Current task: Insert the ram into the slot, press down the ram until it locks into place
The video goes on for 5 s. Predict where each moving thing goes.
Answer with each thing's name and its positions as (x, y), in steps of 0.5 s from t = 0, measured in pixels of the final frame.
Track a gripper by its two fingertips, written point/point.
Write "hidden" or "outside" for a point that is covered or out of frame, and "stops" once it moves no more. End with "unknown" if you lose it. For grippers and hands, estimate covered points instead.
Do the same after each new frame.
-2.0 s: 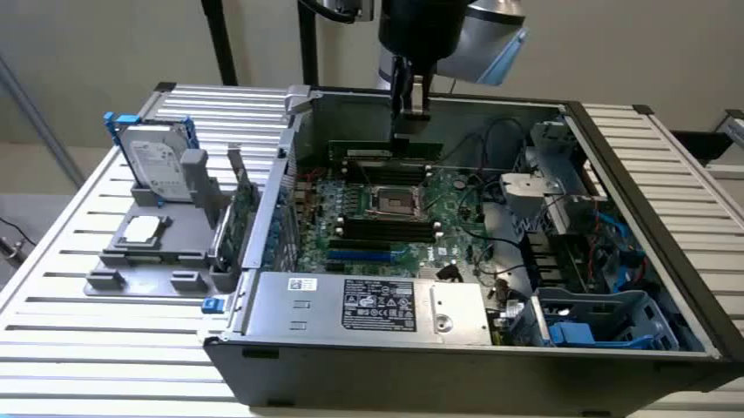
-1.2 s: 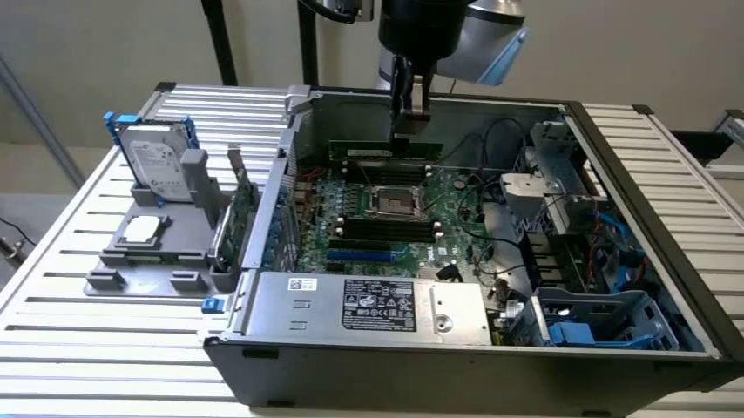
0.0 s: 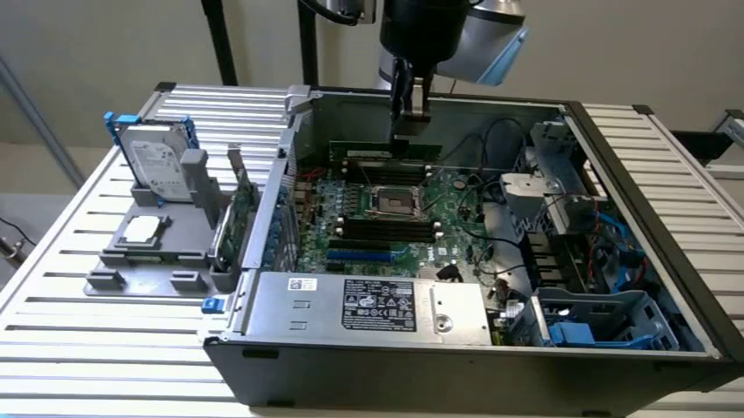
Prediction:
green RAM stick: (385, 152) (392, 155) (395, 159) (395, 164) (394, 169) (394, 174) (393, 179) (392, 185) (391, 189) (391, 193) (391, 199)
gripper: (398, 144)/(398, 146) (406, 147)/(406, 148) (408, 153)/(408, 154) (407, 158)/(407, 159) (406, 164)/(406, 165) (404, 169)/(404, 170) (401, 174)/(401, 175) (400, 179)/(400, 181) (399, 185)/(399, 186) (398, 189)/(398, 191) (397, 194)/(397, 195)

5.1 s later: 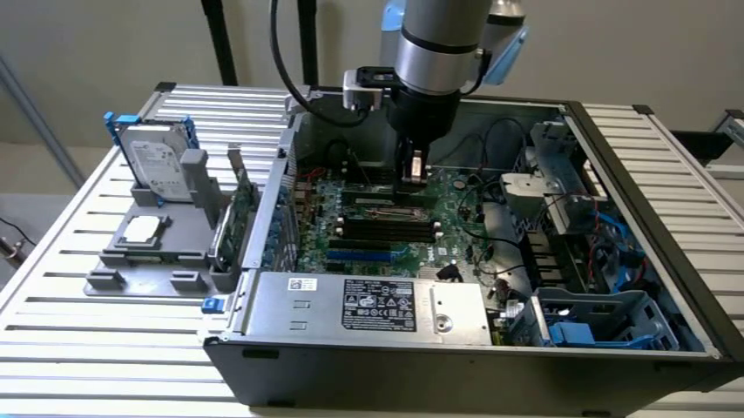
green RAM stick: (391, 200) (389, 207) (389, 212) (389, 217) (389, 219) (389, 220) stops
gripper: (397, 195)/(397, 197) (397, 201)/(397, 202) (397, 206)/(397, 208) (396, 211)/(396, 213) (396, 213)/(396, 214) (396, 214)/(396, 216) (396, 216)/(396, 217) stops

